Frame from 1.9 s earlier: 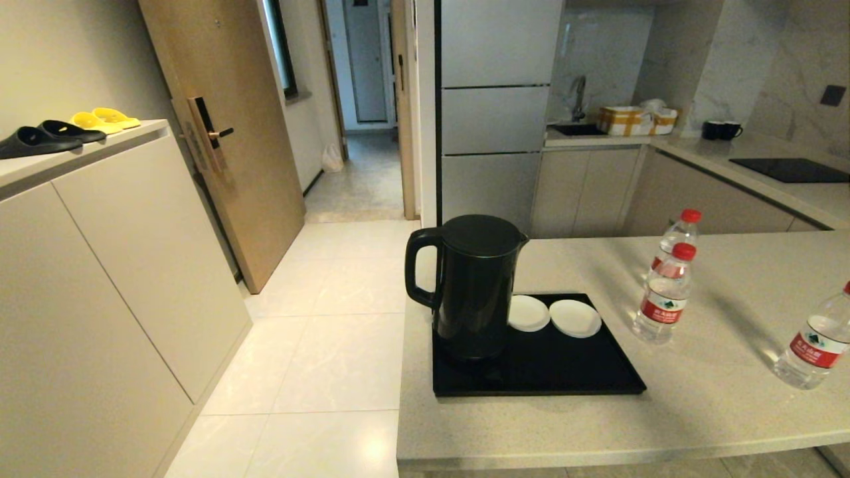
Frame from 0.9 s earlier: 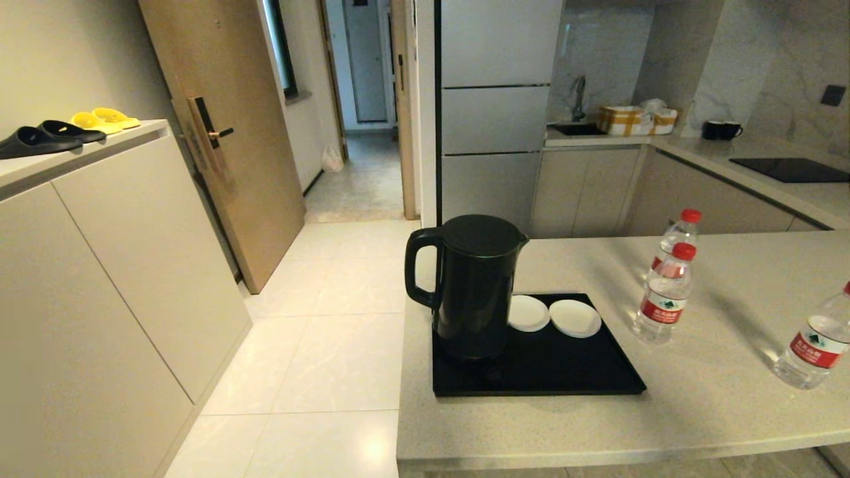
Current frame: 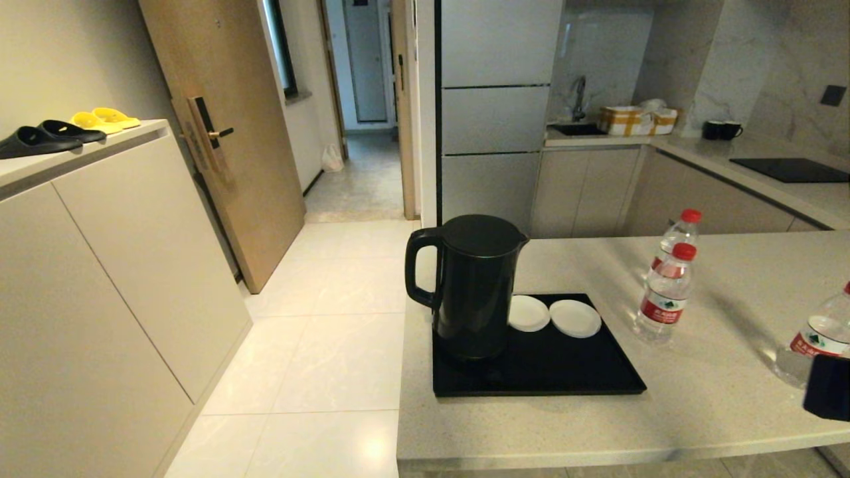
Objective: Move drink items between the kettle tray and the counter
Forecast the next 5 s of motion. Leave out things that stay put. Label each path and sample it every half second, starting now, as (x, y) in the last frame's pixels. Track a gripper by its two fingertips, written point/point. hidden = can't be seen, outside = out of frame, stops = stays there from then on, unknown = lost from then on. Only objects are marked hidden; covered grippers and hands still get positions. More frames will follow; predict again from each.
red-capped water bottle: (664, 293) (664, 293) (664, 293) (664, 293) (664, 293) (663, 290) (637, 269) (606, 262) (586, 276) (582, 283) (581, 283)
robot's right gripper: (773, 361)/(776, 361) (678, 299)/(694, 300) (644, 298)/(688, 298) (649, 289)/(705, 292) (644, 280)/(701, 287) (640, 283)/(672, 286) (617, 259)/(644, 263) (587, 247)/(613, 248) (572, 263)/(597, 264) (561, 272)/(592, 273) (556, 275)/(599, 275)

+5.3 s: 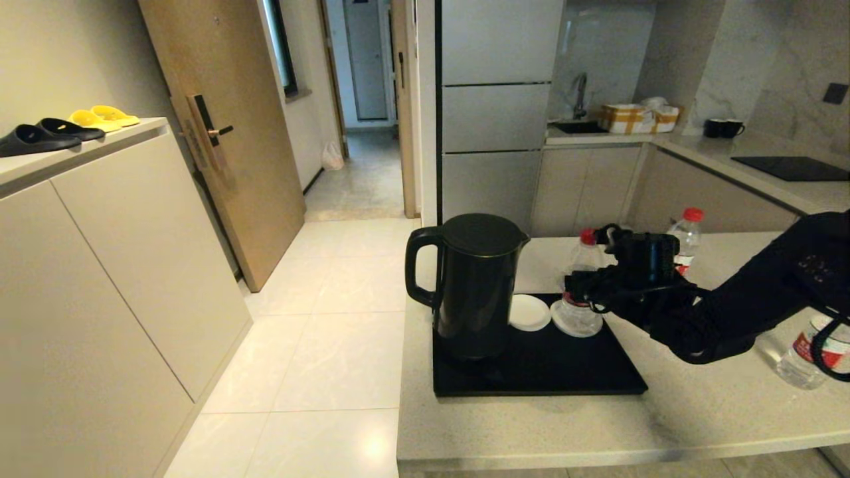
robot's right gripper: (553, 277)/(600, 276) (594, 269)/(653, 271) (710, 322)/(726, 327) (776, 329)/(778, 329) (817, 322)/(835, 327) (802, 334)/outside (815, 323)/outside (805, 330)/outside (785, 332)/outside (771, 321)/(845, 347) (771, 318)/(841, 343)

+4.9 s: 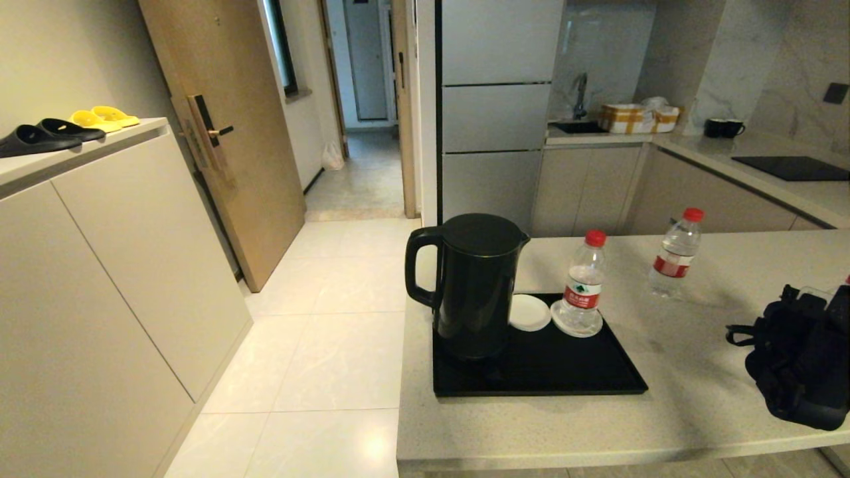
red-capped water bottle: (815, 333) (807, 326) (779, 306) (682, 275) (573, 243) (540, 248) (535, 260) (533, 268) (531, 276) stops
robot's right gripper: (769, 318)/(841, 344) (784, 325)/(824, 339) (764, 314)/(800, 326) (584, 275)/(615, 276) (525, 248)/(553, 246) (519, 258)/(544, 258) (518, 270)/(542, 270) (518, 285)/(541, 283) (520, 293)/(543, 291) stops

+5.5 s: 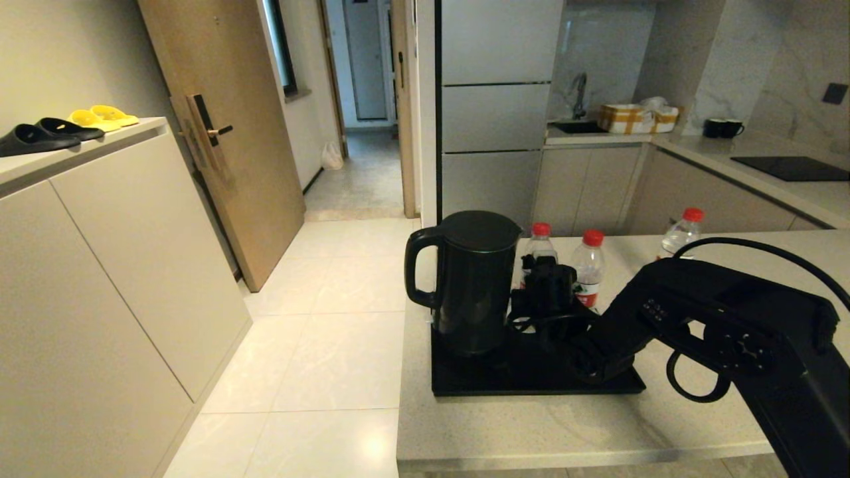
robot's right gripper: (516, 288)/(550, 287) (510, 288)/(554, 286) (514, 303)/(566, 299) (582, 284)/(630, 281) (802, 386)/(804, 385) outside (740, 316)/(742, 317) (739, 292)/(741, 293) (722, 280)/(724, 280) (701, 254)/(703, 255) (665, 256)/(699, 260)

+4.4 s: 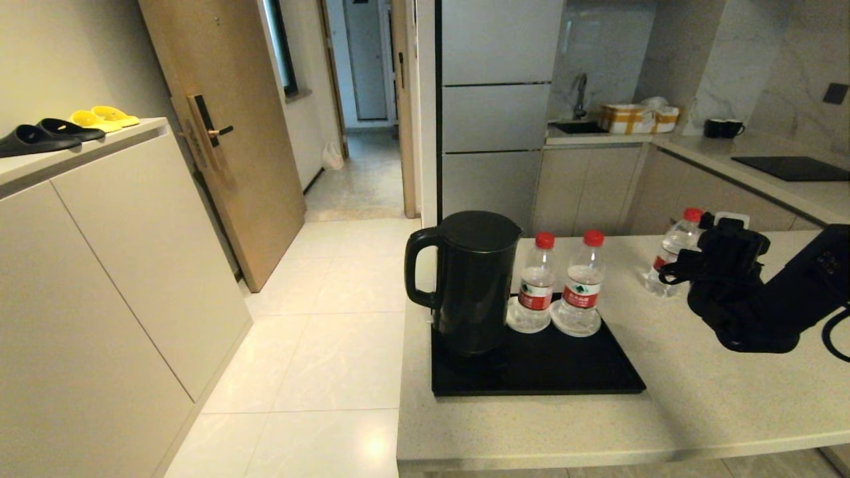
red-capped water bottle: (673, 255) (673, 255) (673, 255) (673, 255) (676, 255) (673, 254) (652, 248) (613, 265) (622, 288) (620, 305) (594, 301)
robot's right gripper: (707, 254)/(709, 255) (670, 255)/(699, 259) (655, 257)/(700, 262) (648, 250)/(698, 256) (652, 251)/(698, 257) (663, 253)/(690, 256) (632, 243)/(660, 246) (591, 267)/(617, 264) (602, 287)/(628, 282) (599, 310)/(626, 304) (575, 299)/(603, 296)

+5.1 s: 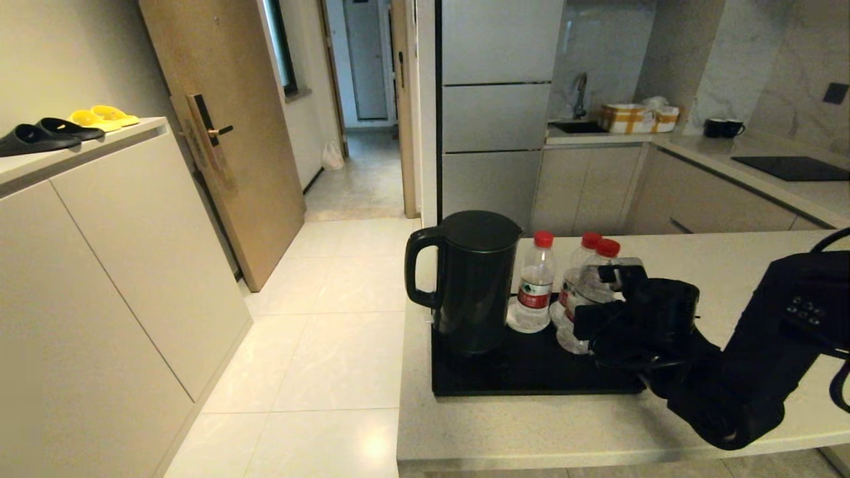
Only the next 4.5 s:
red-capped water bottle: (587, 299) (575, 310) (570, 316) (565, 317) stops
robot's right gripper: (570, 301)/(598, 298) (558, 313)/(585, 310) (548, 322)/(591, 316) (531, 346)/(582, 331) (540, 355)/(592, 334) (583, 338)/(633, 327) (714, 335)/(717, 335) outside outside outside

